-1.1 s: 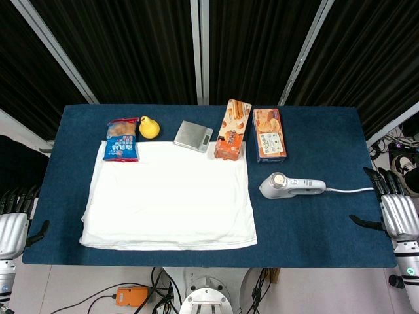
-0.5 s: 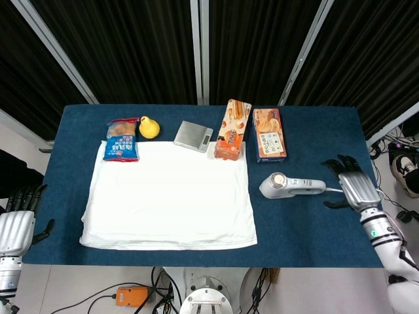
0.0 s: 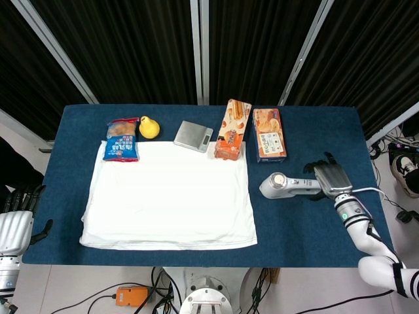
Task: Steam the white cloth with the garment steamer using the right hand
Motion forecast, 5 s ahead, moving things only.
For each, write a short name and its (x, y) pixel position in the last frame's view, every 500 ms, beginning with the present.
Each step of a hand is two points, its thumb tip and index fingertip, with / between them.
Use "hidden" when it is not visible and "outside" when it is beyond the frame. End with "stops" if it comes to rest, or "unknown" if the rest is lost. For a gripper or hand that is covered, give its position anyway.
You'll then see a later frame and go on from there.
white handheld garment steamer: (291, 186) (291, 186) (290, 188) (292, 191) (290, 198) (288, 200) (284, 199) (280, 195) (268, 188) (243, 179) (227, 184)
left robot hand: (52, 220)/(45, 185) (50, 221)/(44, 186) (50, 222)/(43, 188) (51, 222)/(44, 188) (53, 222)/(46, 188) (55, 222)/(49, 187) (54, 222)/(48, 187) (55, 220)/(49, 186) (70, 218)/(67, 186) (121, 218)/(128, 192) (135, 217)/(141, 196)
right robot hand: (309, 199)/(304, 171) (299, 200)/(298, 178) (295, 203)/(295, 180) (295, 208)/(297, 185) (294, 214)/(294, 191) (291, 214)/(291, 192) (286, 212)/(286, 194) (282, 206)/(283, 190) (272, 197)/(273, 182) (247, 187)/(248, 173) (231, 190)/(230, 177)

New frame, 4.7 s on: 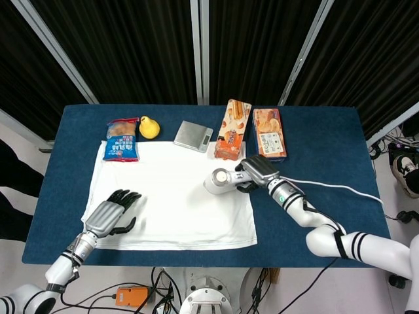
white handheld garment steamer: (233, 180) (223, 186) (217, 198) (218, 211) (213, 203) (217, 186) (214, 193) (213, 195) (227, 184) (261, 181) (287, 182)
left robot hand: (135, 218)/(141, 195) (136, 217)/(141, 197) (136, 217)/(141, 198) (136, 217)/(141, 198) (136, 217)/(141, 198) (137, 217)/(142, 198) (137, 216)/(142, 197) (137, 216)/(142, 197) (137, 215)/(142, 196) (131, 212)/(136, 192) (124, 209)/(128, 188)
right robot hand: (237, 187)/(237, 173) (227, 193)/(226, 179) (221, 203)/(218, 190) (223, 216)/(219, 202) (218, 208)/(214, 194) (221, 192)/(219, 179) (218, 199)/(216, 185) (217, 201)/(214, 187) (231, 190)/(230, 177) (264, 188)/(264, 174) (292, 193)/(290, 170)

